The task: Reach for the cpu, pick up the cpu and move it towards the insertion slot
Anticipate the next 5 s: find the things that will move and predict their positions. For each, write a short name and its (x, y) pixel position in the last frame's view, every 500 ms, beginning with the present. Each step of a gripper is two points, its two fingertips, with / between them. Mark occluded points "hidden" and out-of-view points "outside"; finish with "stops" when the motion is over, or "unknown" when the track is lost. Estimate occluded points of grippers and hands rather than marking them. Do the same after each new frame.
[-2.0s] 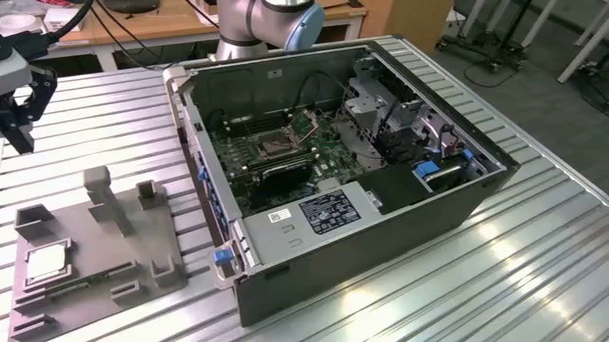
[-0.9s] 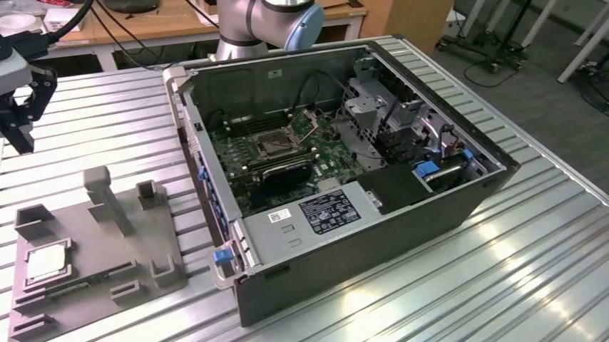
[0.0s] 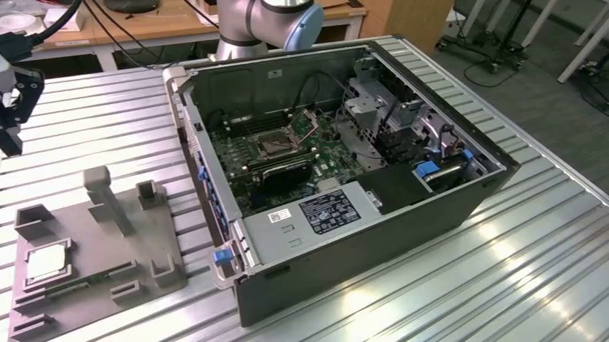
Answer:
gripper: (130, 171)/(129, 171) (124, 172)/(124, 172) (124, 172)/(123, 172) (124, 172)/(123, 172) (124, 173)/(123, 173) (119, 177)/(119, 177) (105, 181)/(104, 181) stops

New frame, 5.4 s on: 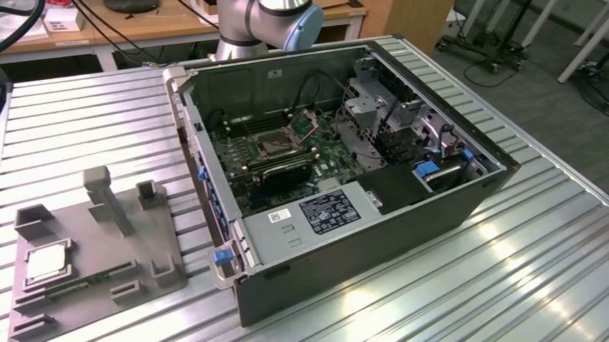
gripper: (103, 181)/(102, 181) (103, 184)/(102, 184) (110, 188)/(96, 190) (114, 191)/(83, 196) (113, 195)/(72, 201) (114, 198)/(73, 204) (114, 198)/(73, 204) (114, 198)/(73, 204) (114, 200)/(73, 207) (114, 205)/(73, 212) (114, 207)/(73, 213)

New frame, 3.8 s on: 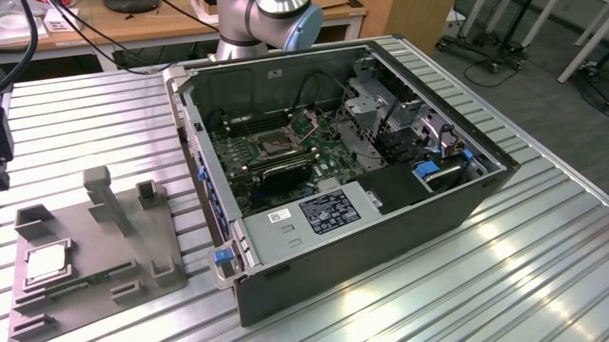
gripper: (114, 199)/(73, 205) (114, 203)/(73, 210) (114, 206)/(73, 213) (114, 207)/(73, 213) (114, 207)/(73, 214) (115, 209)/(74, 216) (117, 213)/(77, 219) (119, 216)/(79, 222) (120, 216)/(80, 222) (121, 218)/(82, 225) (122, 223)/(83, 229)

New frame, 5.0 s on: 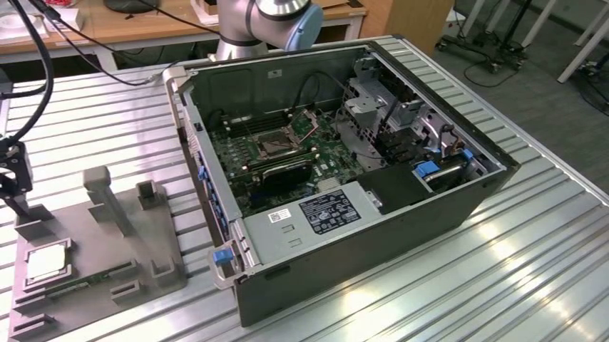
gripper: (122, 223)/(83, 229) (122, 223)/(84, 230) (122, 223)/(84, 230) (122, 223)/(84, 230) (123, 224)/(84, 231) (124, 226)/(85, 232) (125, 230)/(87, 237) (128, 235)/(91, 242) (134, 237)/(97, 243) stops

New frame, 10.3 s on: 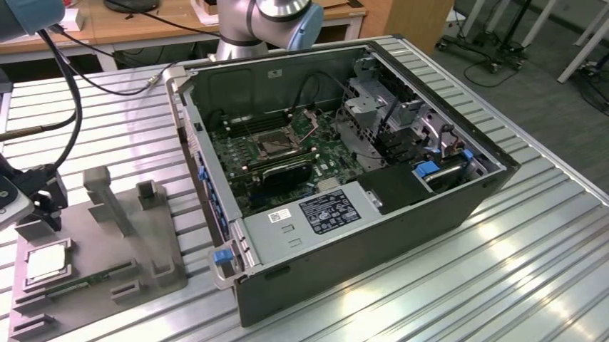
gripper: (143, 238)/(98, 247) (143, 238)/(98, 247) (144, 242)/(99, 250) (145, 247)/(100, 255) (147, 250)/(102, 258) (147, 252)/(104, 261) (148, 252)/(104, 261) (148, 253)/(104, 261) (148, 254)/(105, 262) (149, 256)/(106, 265) (150, 259)/(107, 267)

